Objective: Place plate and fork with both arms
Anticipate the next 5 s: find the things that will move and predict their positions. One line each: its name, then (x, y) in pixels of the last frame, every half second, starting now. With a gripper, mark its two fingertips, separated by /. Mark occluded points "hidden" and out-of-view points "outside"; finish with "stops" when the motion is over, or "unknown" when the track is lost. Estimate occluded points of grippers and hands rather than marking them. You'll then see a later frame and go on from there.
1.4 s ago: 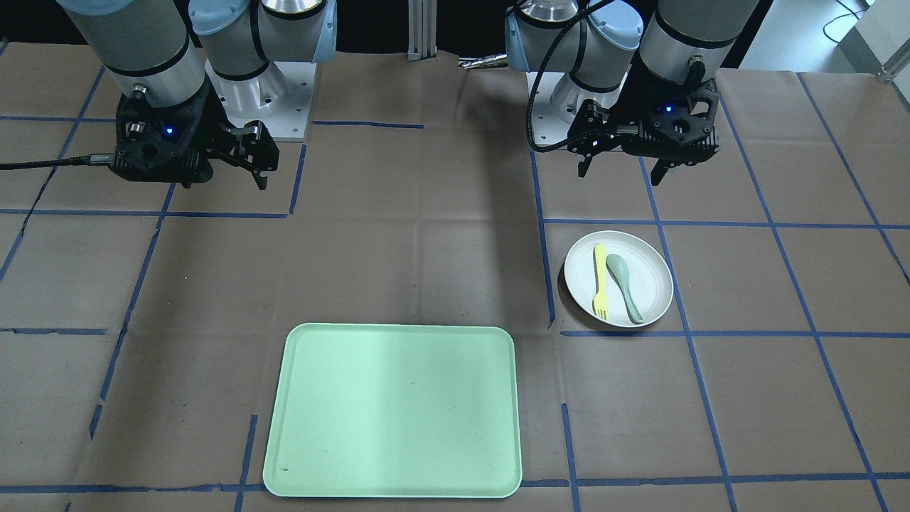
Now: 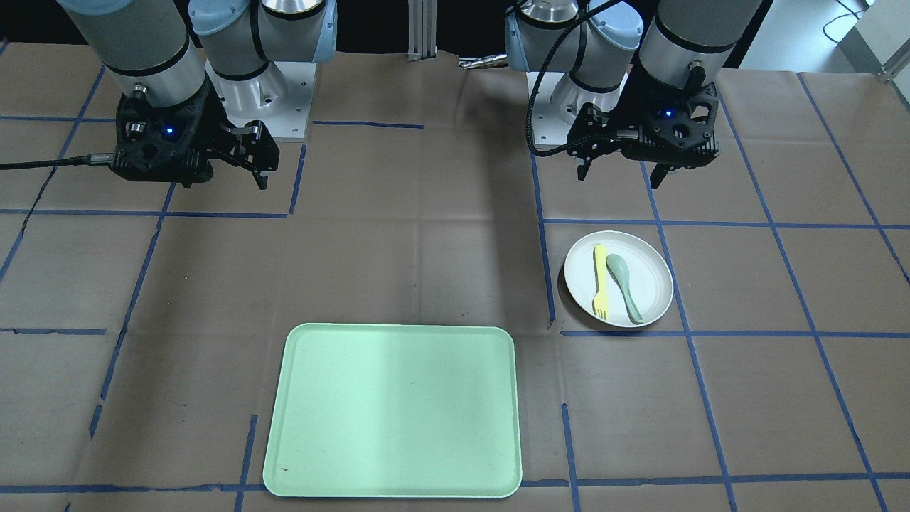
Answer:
white round plate: (619, 279) (619, 279) (619, 279) (619, 279) (619, 279) (619, 279) (619, 279) (618, 279) (616, 280) (614, 282) (607, 297)
yellow plastic fork: (600, 282) (600, 282) (600, 282) (600, 282) (600, 282) (600, 282) (600, 282) (600, 282) (598, 284) (597, 286) (589, 303)
grey-green spoon: (623, 286) (623, 286) (623, 286) (623, 286) (623, 286) (623, 286) (623, 286) (623, 286) (621, 287) (620, 289) (614, 305)
robot's left gripper: (648, 186)/(582, 178) (621, 189)/(558, 178) (642, 193)/(583, 188) (676, 219)/(624, 215) (688, 269)/(639, 258) (695, 286)/(651, 271) (693, 291)/(652, 274) (687, 298)/(648, 282) (670, 298)/(653, 290) (665, 296)/(658, 293) (662, 299)/(660, 298)

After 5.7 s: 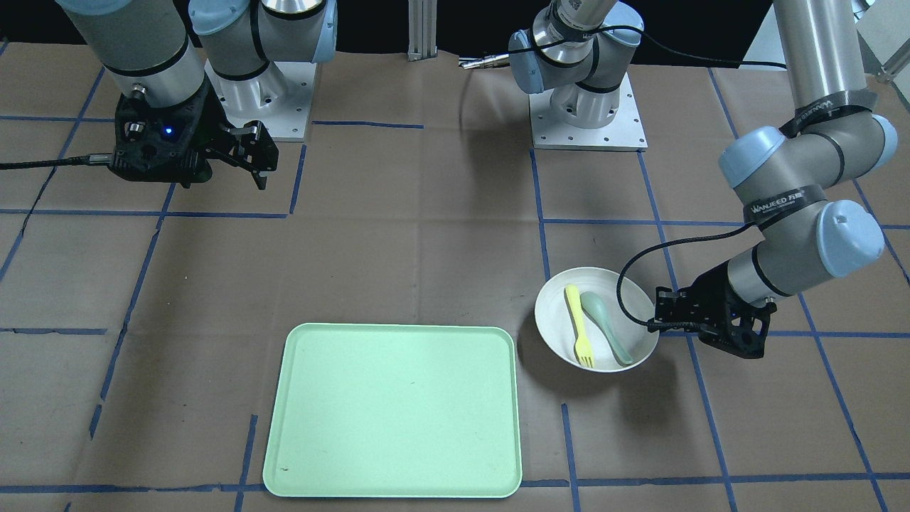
white round plate: (597, 319) (541, 350) (475, 383) (424, 414) (415, 411) (407, 408) stops
yellow plastic fork: (579, 326) (524, 357) (458, 390) (407, 419) (398, 416) (391, 412) stops
grey-green spoon: (606, 327) (551, 356) (485, 388) (435, 418) (426, 416) (418, 414) stops
robot's left gripper: (650, 328)/(648, 327) (602, 355)/(600, 354) (538, 391)/(536, 391) (488, 422)/(486, 421) (472, 423)/(470, 422) (470, 418)/(468, 417) (469, 417)/(466, 416) (497, 411)/(458, 399) (571, 310)/(508, 292) (615, 175)/(546, 156) (622, 145)/(561, 129)
robot's right gripper: (261, 185)/(192, 183) (261, 185)/(192, 183) (261, 185)/(192, 183) (261, 185)/(192, 183) (261, 185)/(192, 183) (261, 185)/(192, 183) (261, 185)/(192, 183) (261, 185)/(192, 183) (261, 186)/(192, 183) (261, 192)/(191, 190) (261, 214)/(189, 212)

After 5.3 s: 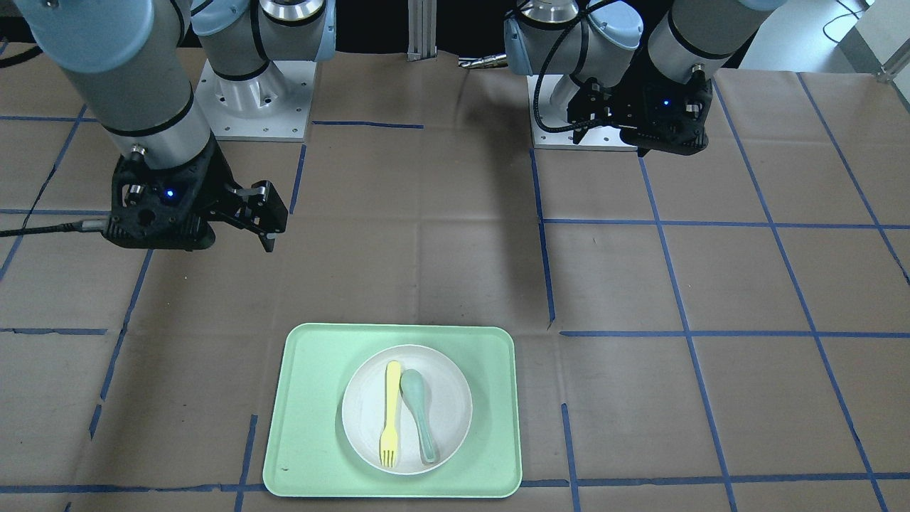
robot's left gripper: (637, 153)/(578, 141) (674, 156)/(609, 152) (654, 164)/(589, 158) (637, 167)/(575, 159) stops
robot's right gripper: (270, 247)/(197, 245) (342, 326)/(271, 323) (402, 383)/(336, 378) (414, 399)/(354, 393) (408, 401)/(362, 396) (400, 401)/(369, 398) (400, 403)/(371, 399) (400, 406)/(373, 404) (397, 409)/(376, 407) (393, 409)/(383, 408) (395, 410)/(385, 408)

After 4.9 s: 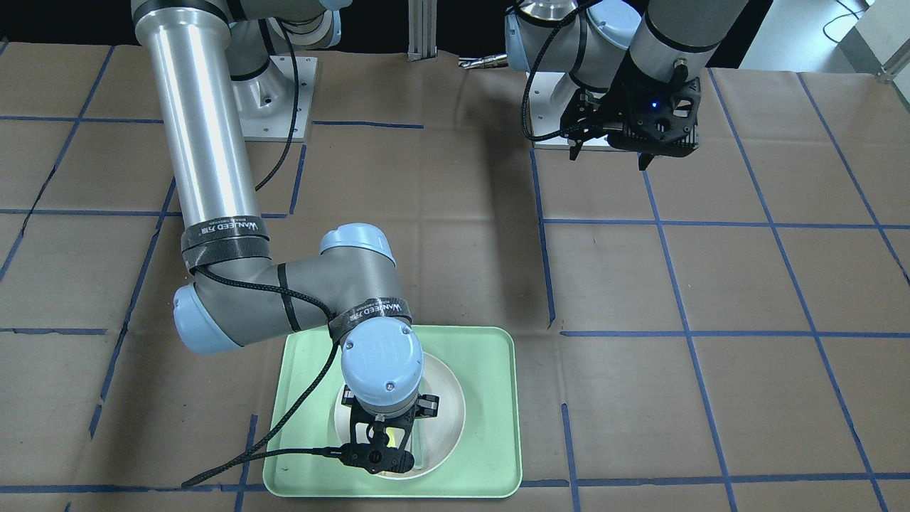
yellow plastic fork: (391, 417) (381, 411) (328, 397) (296, 406) (291, 411) stops
robot's right gripper: (396, 410)/(385, 408) (389, 401)/(378, 399) (342, 389)/(330, 388) (294, 395)/(283, 394) (302, 402)/(291, 401) (310, 404)/(281, 403) (303, 382)/(242, 382) (260, 292)/(192, 292) (251, 209)/(181, 208) stops

